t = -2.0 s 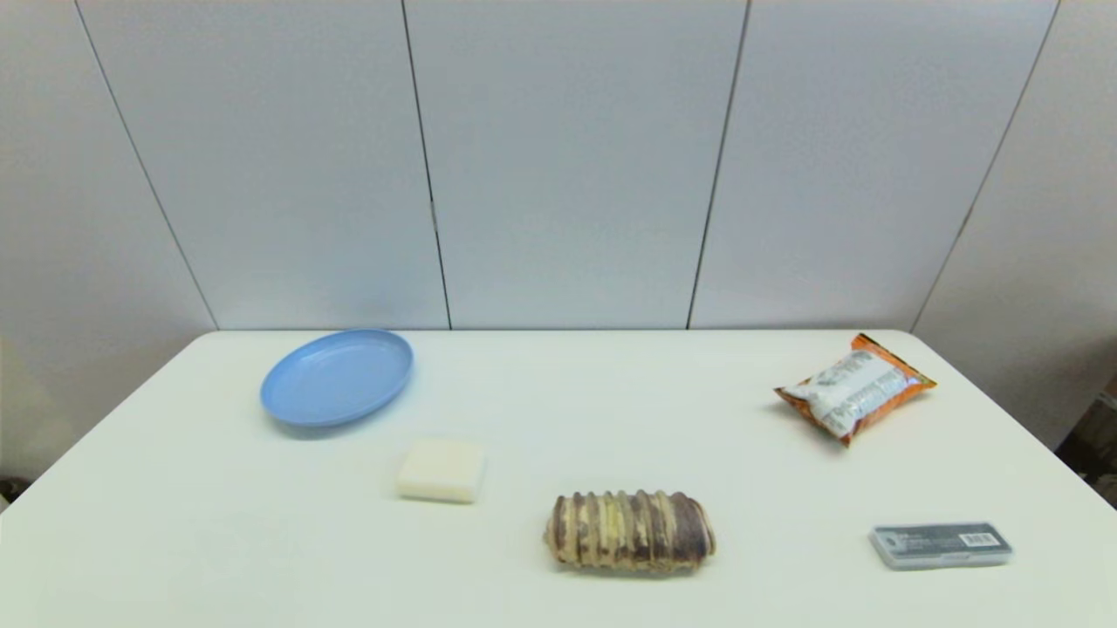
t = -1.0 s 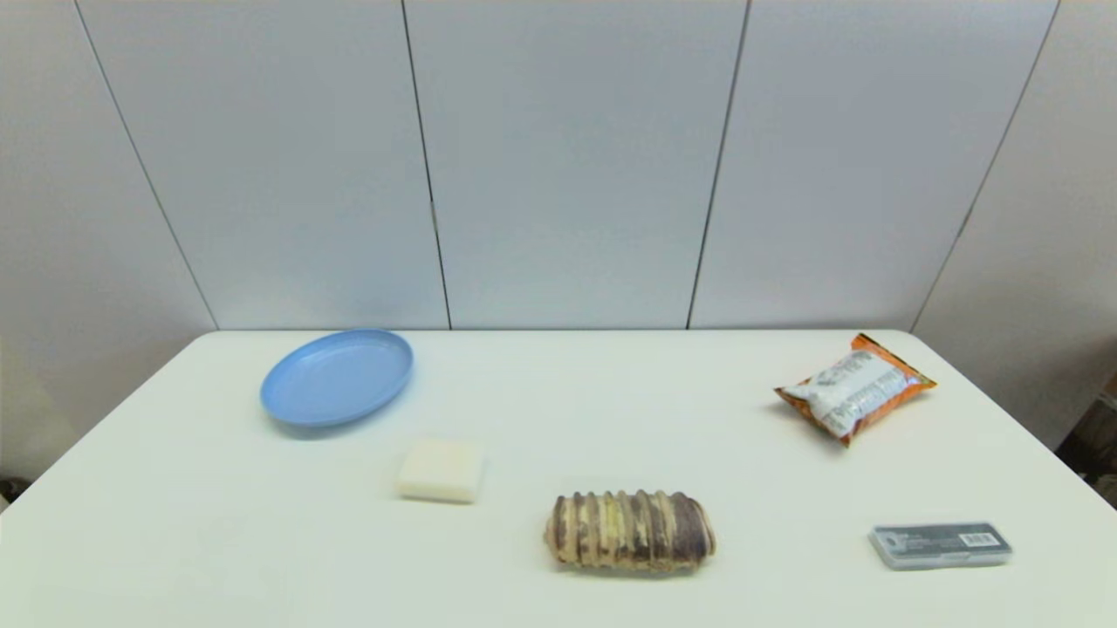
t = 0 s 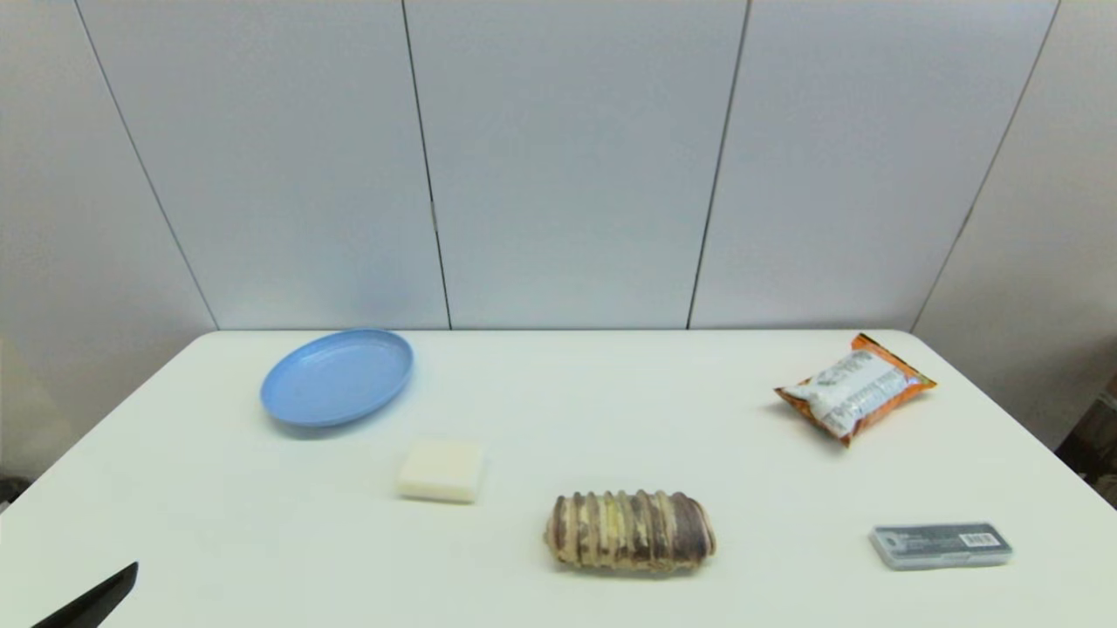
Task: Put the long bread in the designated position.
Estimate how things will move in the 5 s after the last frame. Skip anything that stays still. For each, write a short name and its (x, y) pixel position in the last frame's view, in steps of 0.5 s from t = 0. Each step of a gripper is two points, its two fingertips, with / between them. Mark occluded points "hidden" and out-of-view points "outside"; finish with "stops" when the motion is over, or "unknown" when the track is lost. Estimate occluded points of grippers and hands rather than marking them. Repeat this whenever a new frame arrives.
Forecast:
long striped bread: (630, 532) (630, 532) (630, 532) (630, 532) (630, 532) (635, 535) (635, 534) (607, 460) (452, 338) (395, 343) (408, 356)
robot's left gripper: (15, 483)/(136, 561) (313, 391)/(354, 501) (549, 404)/(556, 516) (628, 449)/(633, 558) (626, 476)/(629, 578) (631, 516)/(632, 549) (630, 520)/(631, 527) (598, 452)/(598, 459) (421, 306)/(425, 310) (387, 327)/(393, 328) (411, 339)/(417, 339)

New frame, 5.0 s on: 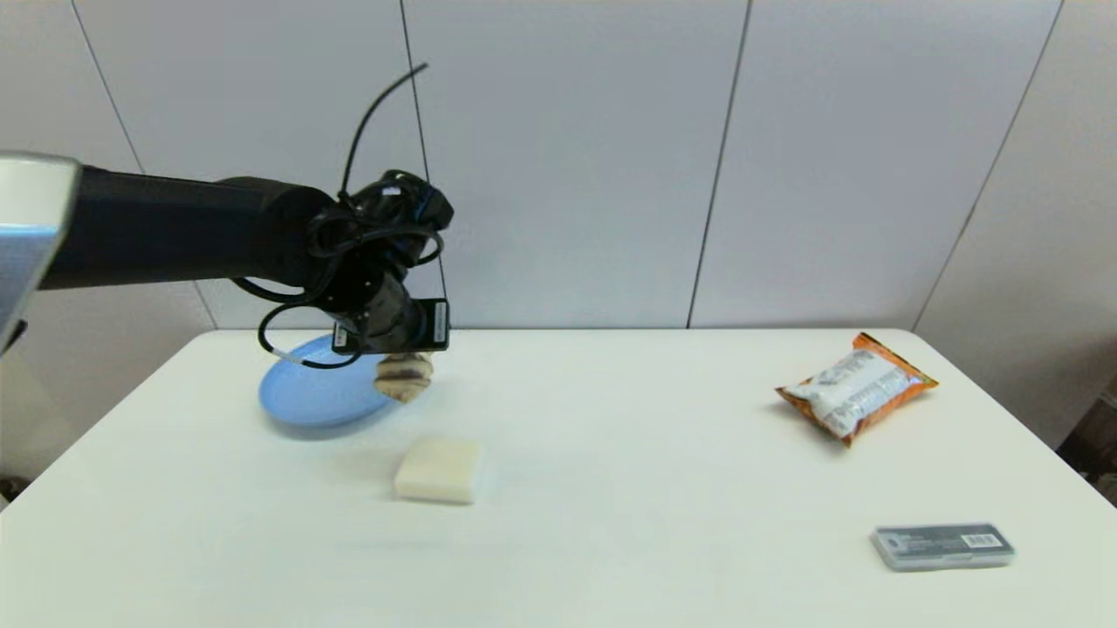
long striped bread: (408, 356) (433, 371) (433, 375) (434, 377) (438, 377) (452, 379) (465, 380) stops
robot's left gripper: (411, 339)/(417, 339) (437, 357)/(442, 357) (438, 364)/(443, 364) (439, 364)/(443, 364) (440, 361)/(444, 361) (421, 361)/(462, 362) (411, 360)/(471, 362) (416, 337)/(483, 342) (430, 284)/(505, 299) (405, 235)/(484, 280) (293, 203)/(392, 261)

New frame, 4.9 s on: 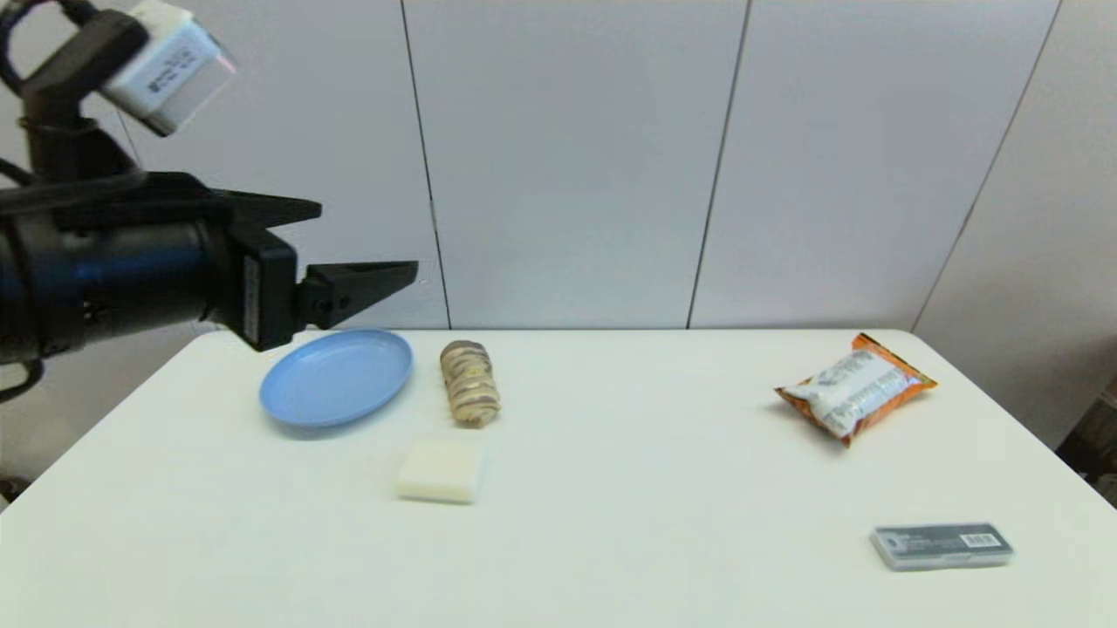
robot's left gripper: (314, 200)/(411, 257) (87, 275)/(210, 327) outside/(78, 446) outside/(74, 568) outside/(80, 621) outside outside outside stops

